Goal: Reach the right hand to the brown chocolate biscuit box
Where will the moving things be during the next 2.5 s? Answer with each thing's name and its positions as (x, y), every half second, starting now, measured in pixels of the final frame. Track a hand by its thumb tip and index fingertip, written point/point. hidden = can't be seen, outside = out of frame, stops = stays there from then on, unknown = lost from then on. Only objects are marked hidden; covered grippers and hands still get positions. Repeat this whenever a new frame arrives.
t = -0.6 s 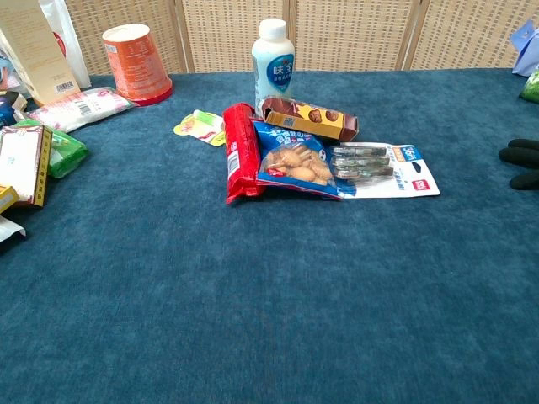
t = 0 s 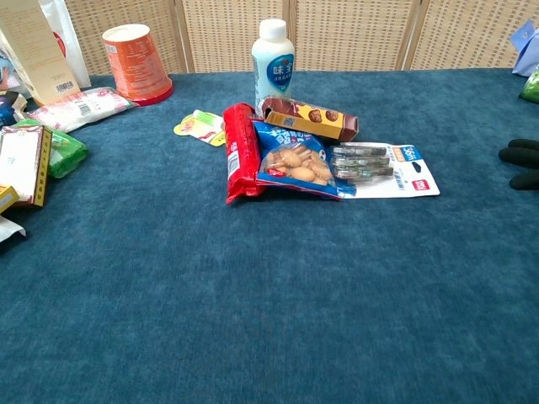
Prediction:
five-fingered robot hand: outside (424, 152)/(388, 65) (346, 123)/(328, 53) (312, 129)/(303, 69) (312, 139)/(306, 82) (305, 139)/(309, 99)

